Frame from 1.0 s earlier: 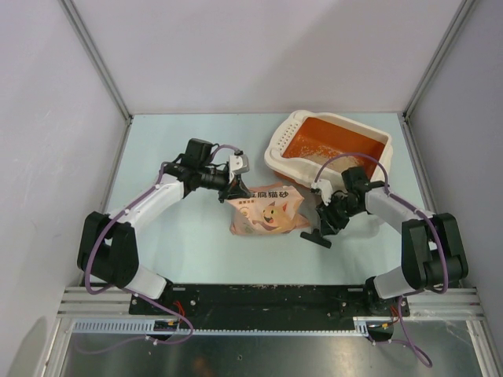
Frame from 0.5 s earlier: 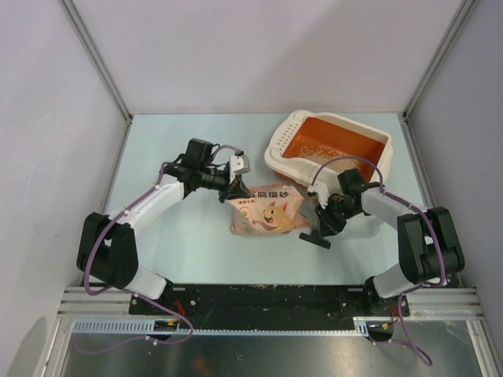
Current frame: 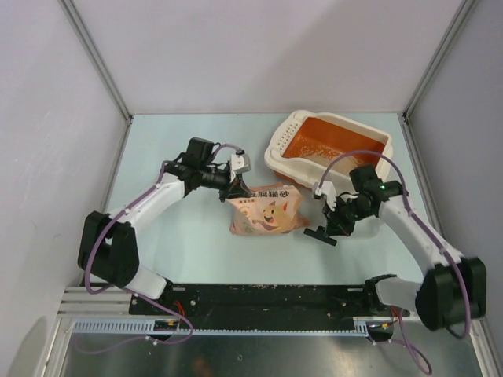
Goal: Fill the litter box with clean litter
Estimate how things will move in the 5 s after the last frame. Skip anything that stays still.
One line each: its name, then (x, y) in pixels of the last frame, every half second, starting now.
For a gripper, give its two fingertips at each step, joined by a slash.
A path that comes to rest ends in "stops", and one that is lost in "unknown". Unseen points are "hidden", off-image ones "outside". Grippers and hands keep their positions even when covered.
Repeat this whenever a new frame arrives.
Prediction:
black bag clip: (321, 235) (297, 215) (291, 199) (290, 196) (289, 195) (297, 195) (300, 195) (301, 195) (300, 194) (294, 192) (308, 184)
robot's left gripper: (251, 195)/(251, 195) (253, 192)/(254, 193) (263, 191)/(263, 198) (272, 191)/(271, 200) (280, 190)/(279, 199) (283, 194)/(283, 195) (284, 196)/(284, 196) (285, 197)/(285, 197) (285, 196)/(285, 196) (285, 192)/(285, 199) (286, 191)/(286, 197)
robot's right gripper: (325, 234)/(325, 234) (302, 219)/(302, 219) (297, 199)/(297, 199) (296, 196)/(296, 196) (293, 195)/(293, 195) (293, 192)/(293, 191) (298, 193)/(305, 173) (291, 196)/(295, 180) (289, 197)/(290, 186) (291, 190)/(291, 190) (308, 177)/(308, 177)

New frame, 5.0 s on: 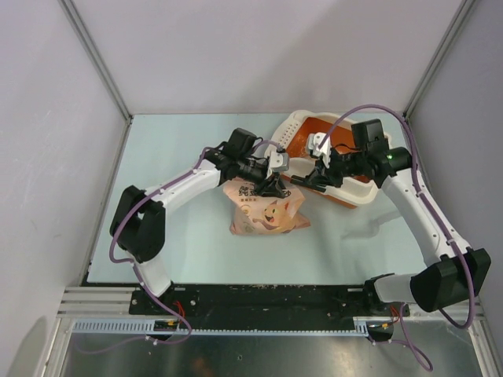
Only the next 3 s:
black bag clip: (309, 183) (308, 187) (307, 191) (298, 194) (289, 196) (282, 197) (280, 196)
robot's left gripper: (286, 191)/(286, 197) (286, 193)/(286, 195) (286, 193)/(286, 196) (258, 193)/(259, 198) (252, 197)/(252, 197) stops
robot's right gripper: (309, 178)/(309, 178) (307, 186)/(307, 186) (306, 187)/(306, 187) (296, 191)/(296, 191) (287, 193)/(287, 193) (279, 195)/(279, 195) (278, 197)/(278, 192)

